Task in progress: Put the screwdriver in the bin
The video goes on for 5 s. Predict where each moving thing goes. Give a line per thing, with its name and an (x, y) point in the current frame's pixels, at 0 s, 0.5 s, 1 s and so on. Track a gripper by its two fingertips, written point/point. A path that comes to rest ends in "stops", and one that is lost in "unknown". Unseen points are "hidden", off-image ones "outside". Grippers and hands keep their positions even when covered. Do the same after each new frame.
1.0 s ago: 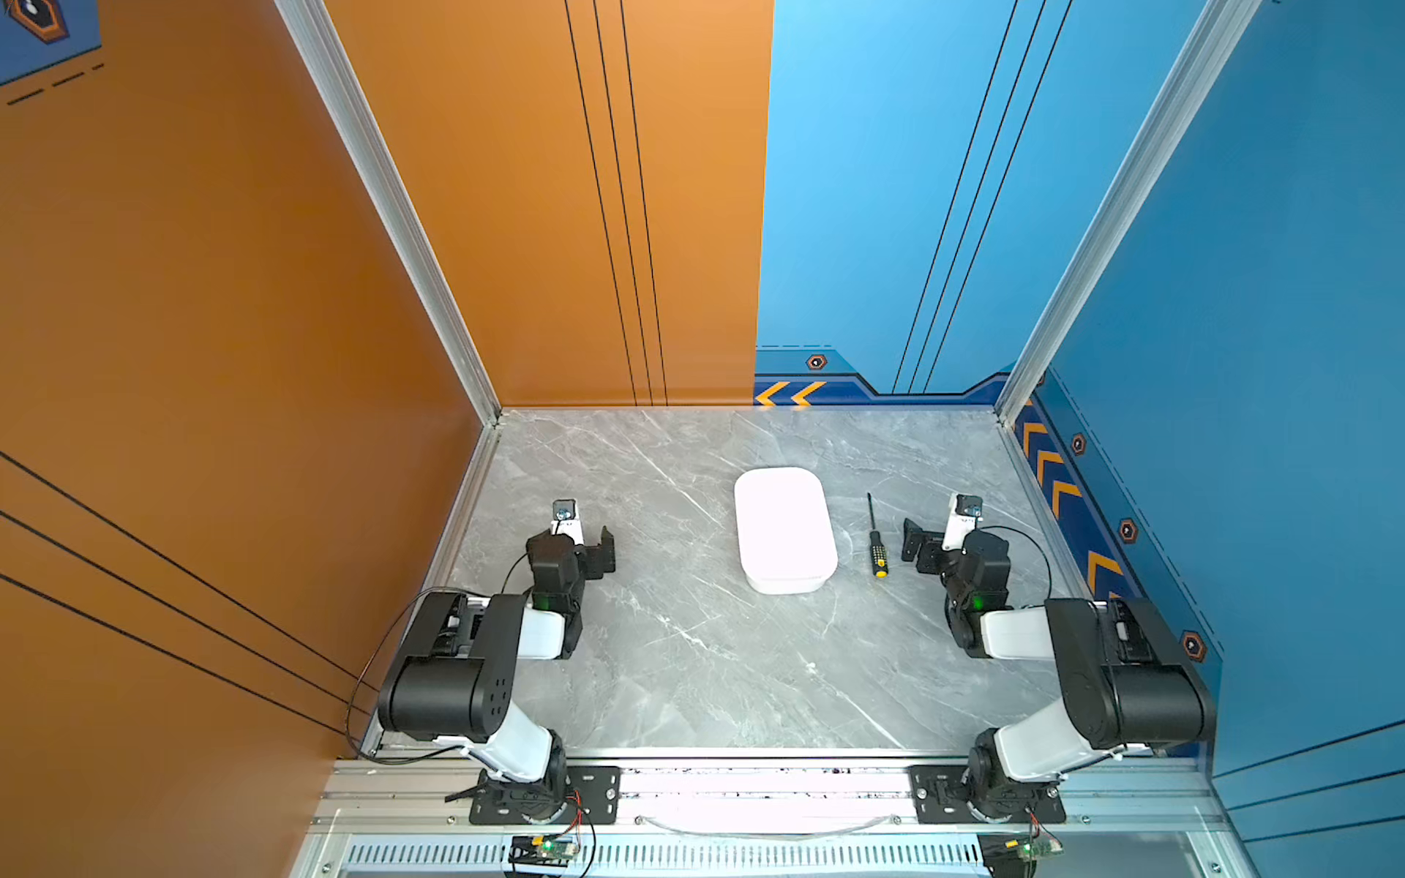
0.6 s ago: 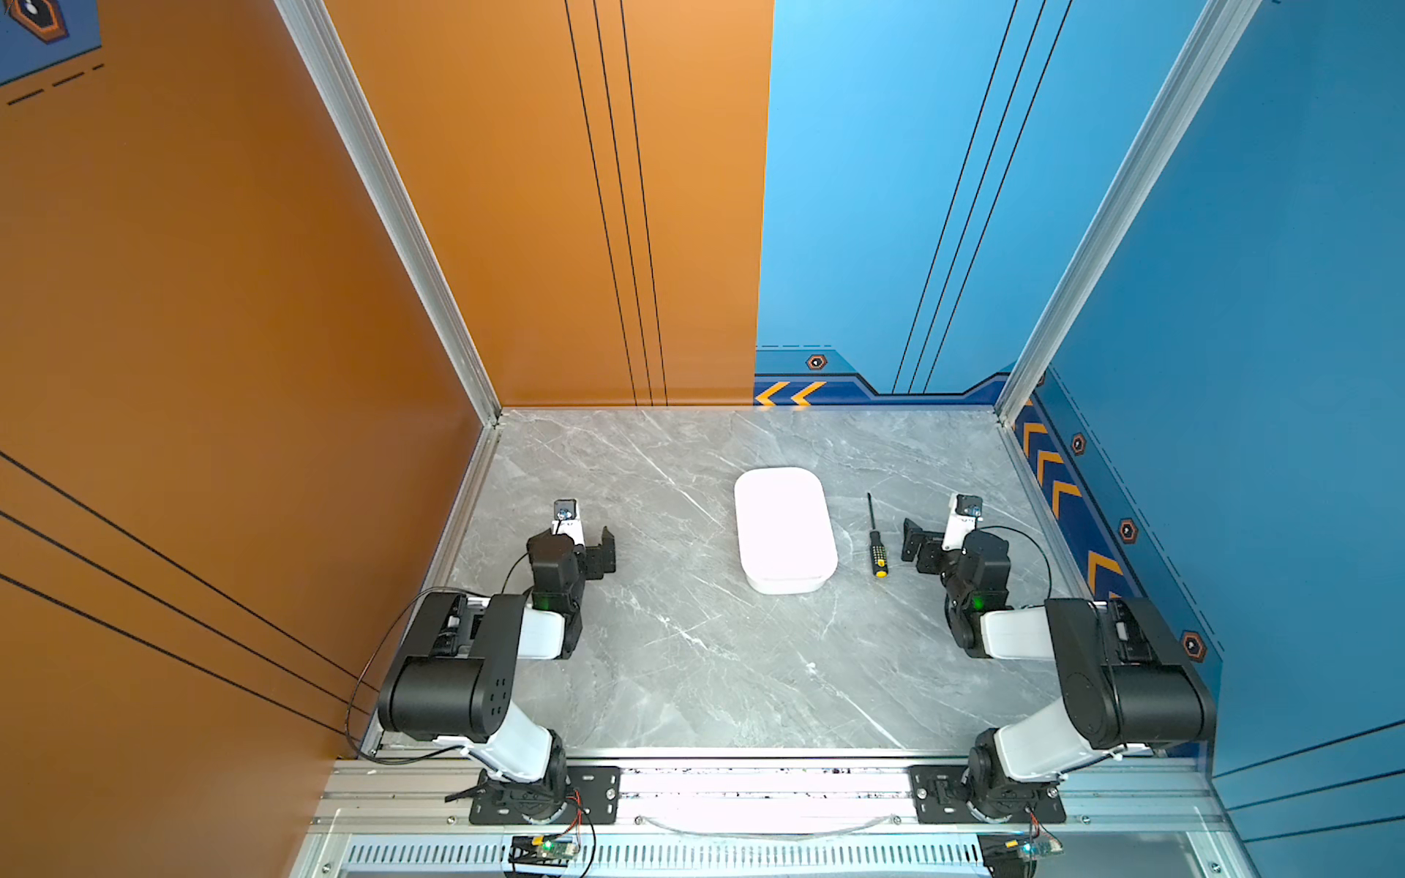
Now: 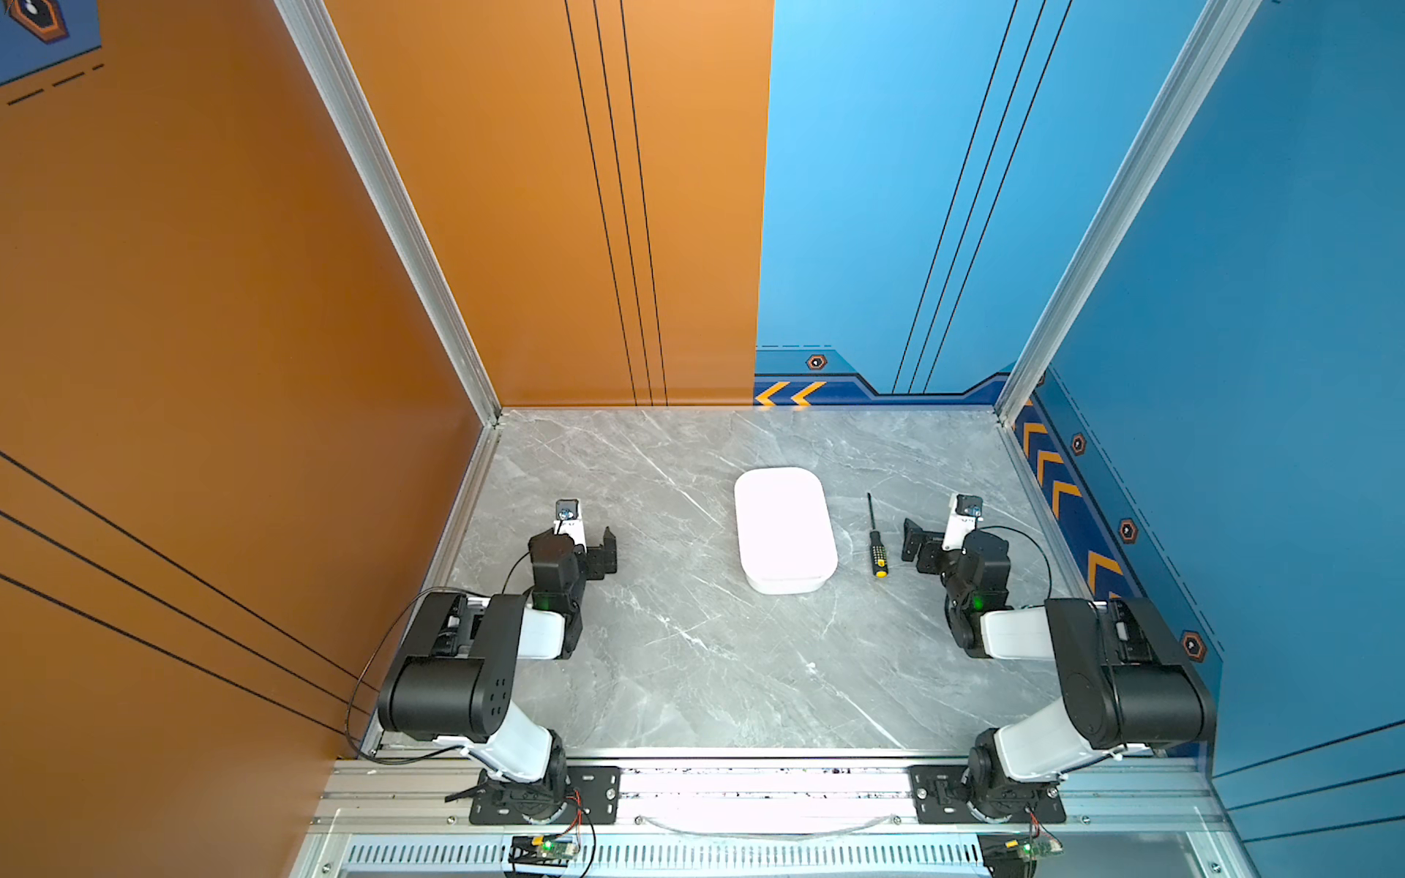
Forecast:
black and yellow screwdriver: (876, 540) (876, 540) (876, 540) (876, 540) (876, 540) (876, 540) (876, 540) (872, 540) (865, 494) (829, 513) (794, 532)
left gripper: (615, 538)/(608, 527) (617, 538)/(612, 527) (621, 517)/(623, 502) (679, 534)/(691, 507) (702, 541)/(718, 518) (720, 558)/(738, 542) (720, 558)/(738, 544) (718, 562)/(735, 549) (698, 560)/(711, 536) (682, 565)/(695, 540) (667, 571)/(681, 545)
right gripper: (902, 551)/(907, 518) (902, 551)/(907, 518) (910, 500)/(913, 467) (862, 517)/(868, 492) (860, 538)/(872, 517) (859, 551)/(887, 551) (865, 558)/(887, 555) (869, 555)/(885, 551) (860, 516)/(876, 514) (824, 535)/(839, 533) (790, 554)/(805, 552)

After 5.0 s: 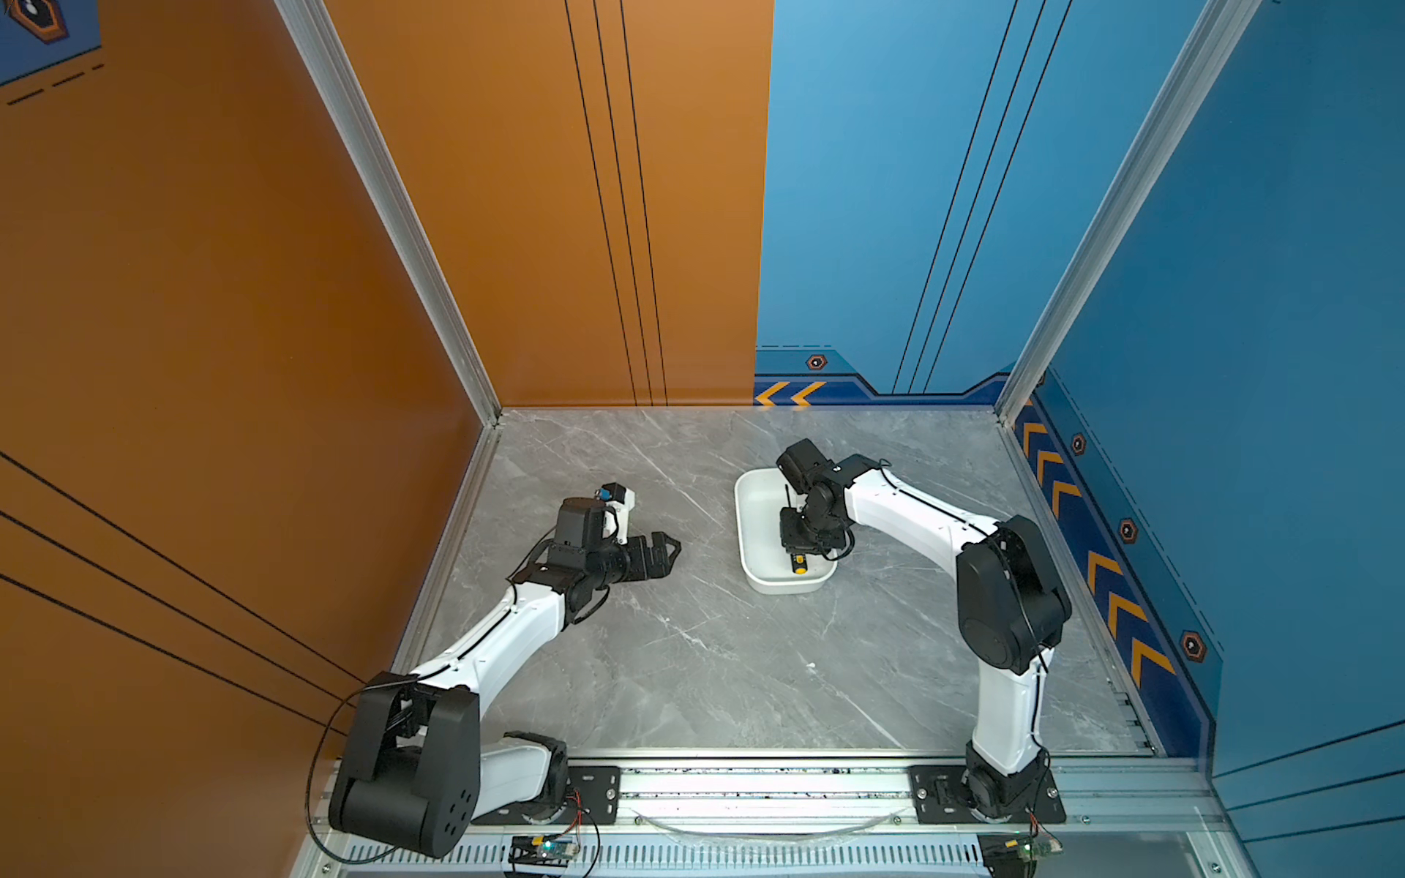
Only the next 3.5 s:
left gripper: (667, 571)/(681, 544) (667, 573)/(681, 546) (665, 573)/(678, 547) (657, 573)/(666, 542) (617, 561)/(616, 540) (617, 547)/(615, 531) stops
right gripper: (790, 553)/(806, 551) (784, 561)/(799, 559) (780, 558)/(803, 556) (806, 519)/(804, 492) (925, 559)/(926, 530) (929, 562)/(935, 527) (905, 553)/(910, 518) (900, 551)/(905, 516)

